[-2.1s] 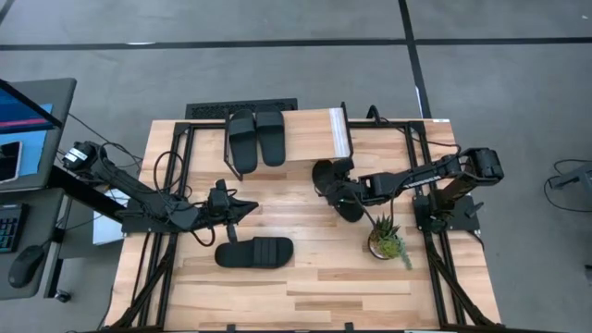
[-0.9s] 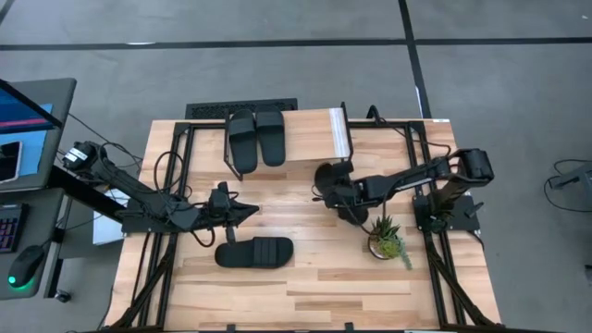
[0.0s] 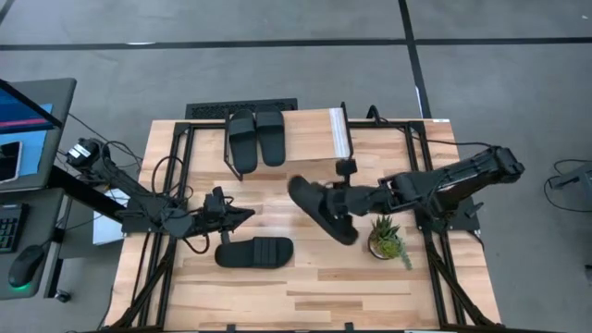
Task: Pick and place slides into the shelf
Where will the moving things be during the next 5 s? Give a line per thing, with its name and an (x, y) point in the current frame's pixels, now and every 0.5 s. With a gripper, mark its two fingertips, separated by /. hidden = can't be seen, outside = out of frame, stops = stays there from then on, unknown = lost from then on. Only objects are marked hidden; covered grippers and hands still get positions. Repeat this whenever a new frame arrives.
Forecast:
black slide sandal: (323, 210) (302, 127) (300, 112) (301, 116) (304, 122) (303, 126) (302, 130) stops
robot's left gripper: (255, 212)/(255, 212) (257, 222)/(257, 222) (247, 189)/(247, 189) (233, 167)/(233, 167) stops
robot's right gripper: (318, 190)/(318, 190) (308, 110)/(308, 110) (304, 94)/(304, 94) (304, 98)/(304, 98) (303, 105)/(303, 105) (302, 109)/(302, 109) (299, 113)/(299, 113) (297, 118)/(297, 115) (301, 124)/(301, 114) (300, 128)/(300, 115) (303, 126)/(304, 113)

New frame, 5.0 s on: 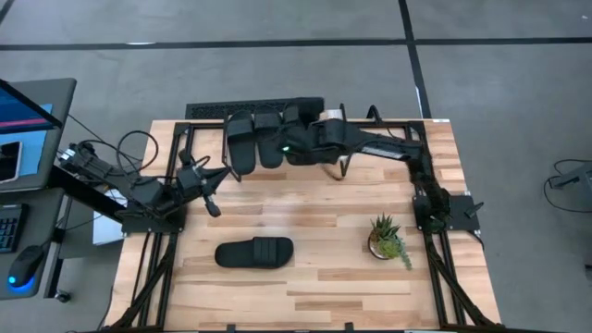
robot's left gripper: (232, 168)/(232, 168) (219, 171)/(219, 171) (224, 197)/(224, 197) (220, 223)/(220, 223) (202, 245)/(202, 245) (198, 244)/(198, 244) (211, 263)/(211, 263) (211, 247)/(211, 247) (217, 241)/(217, 241) (217, 238)/(217, 238) (223, 256)/(223, 256)
robot's right gripper: (303, 126)/(304, 113) (303, 116)/(310, 102) (318, 133)/(324, 122) (328, 147)/(333, 135) (329, 152)/(334, 140) (329, 152)/(334, 140) (328, 159)/(332, 146) stops

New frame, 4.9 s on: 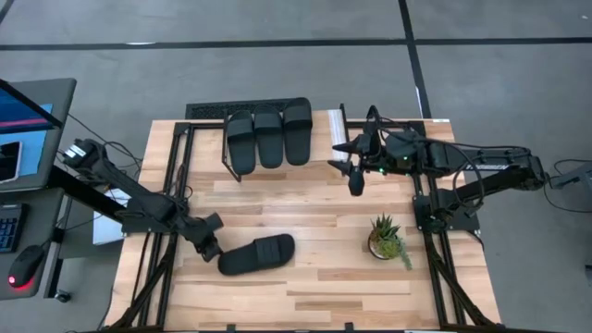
black slide sandal: (257, 255) (258, 257) (259, 258) (260, 263) (261, 266) (262, 269) (263, 271) stops
robot's left gripper: (222, 253)/(222, 253) (227, 262)/(227, 262) (230, 272)/(230, 272) (231, 258)/(231, 258) (217, 228)/(217, 228) (222, 240)/(222, 240) (229, 279)/(229, 279) (255, 280)/(255, 280) (254, 272)/(254, 274) (255, 252)/(256, 262) (255, 253)/(257, 264)
robot's right gripper: (328, 161)/(332, 148) (328, 173)/(331, 159) (332, 193)/(335, 180) (340, 216)/(342, 202) (343, 245)/(345, 230) (346, 262)/(348, 248) (352, 270)/(352, 255) (352, 269)/(353, 254) (357, 272)/(357, 256) (364, 274)/(364, 258) (365, 274)/(365, 258)

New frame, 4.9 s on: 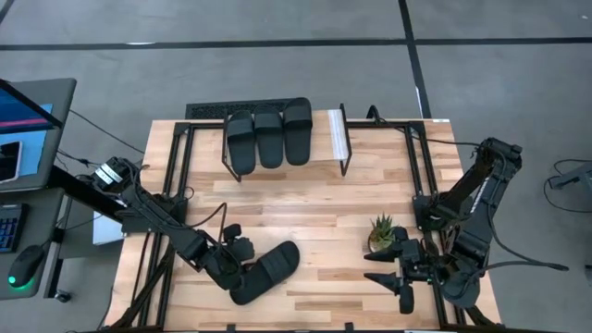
black slide sandal: (265, 273) (265, 273) (265, 273) (267, 272) (269, 269) (276, 265) (294, 260) (320, 233) (333, 185) (344, 144) (346, 126)
robot's left gripper: (255, 252)/(256, 262) (256, 253)/(258, 264) (257, 254)/(259, 265) (263, 255)/(266, 266) (271, 245)/(273, 253) (276, 252)/(276, 252) (287, 247)/(287, 247) (313, 217)/(313, 217) (322, 168)/(322, 168) (327, 127)/(327, 127) (326, 106)/(326, 106)
robot's right gripper: (365, 274)/(365, 258) (365, 274)/(365, 258) (365, 275)/(365, 259) (364, 274)/(364, 258) (364, 273)/(364, 258) (364, 272)/(364, 256) (359, 266)/(361, 252) (338, 276)/(336, 259) (376, 297)/(366, 277) (382, 262)/(380, 253) (366, 207)/(368, 203)

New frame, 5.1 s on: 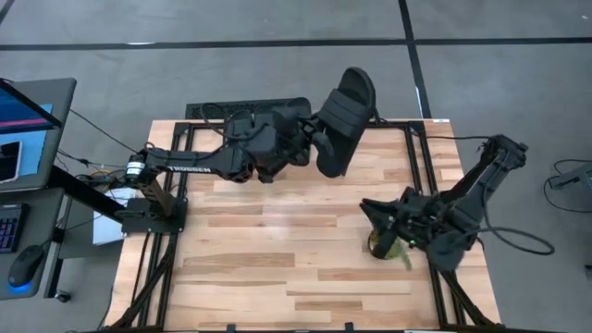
black slide sandal: (346, 122) (347, 128) (334, 93) (350, 91) (356, 96) (358, 101) (358, 102) (358, 102) (368, 88) (342, 103) (326, 120)
robot's left gripper: (328, 108)/(328, 108) (332, 112)/(332, 112) (317, 83)/(317, 83) (333, 80)/(333, 80) (337, 83)/(337, 83) (339, 88)/(339, 88) (339, 90)/(339, 90) (338, 90)/(338, 91) (330, 101)/(332, 102) (290, 137)/(292, 139) (243, 138)/(245, 141)
robot's right gripper: (361, 204)/(363, 201) (352, 220)/(354, 215) (377, 171)/(380, 167) (366, 163)/(369, 160) (358, 168)/(368, 160) (350, 155)/(360, 149) (347, 146)/(357, 142) (350, 142)/(352, 140) (363, 130)/(366, 129) (353, 134)/(354, 133) (338, 144)/(340, 144)

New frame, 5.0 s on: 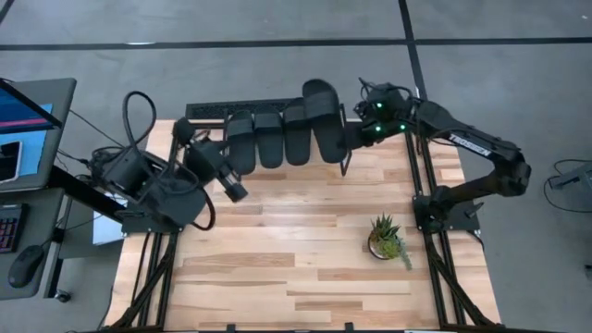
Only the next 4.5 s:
black slide sandal: (326, 120) (335, 105) (321, 116) (322, 120) (324, 125) (325, 129) (326, 131) stops
robot's left gripper: (243, 138)/(245, 141) (224, 118)/(226, 121) (189, 96)/(190, 98) (174, 93)/(176, 96) stops
robot's right gripper: (338, 144)/(340, 144) (344, 129)/(345, 129) (328, 137)/(330, 138) (330, 140)/(332, 140) (329, 145)/(331, 146) (329, 147)/(332, 148) (327, 149)/(332, 151) (324, 151)/(334, 154) (328, 152)/(337, 156) (351, 130)/(352, 130)

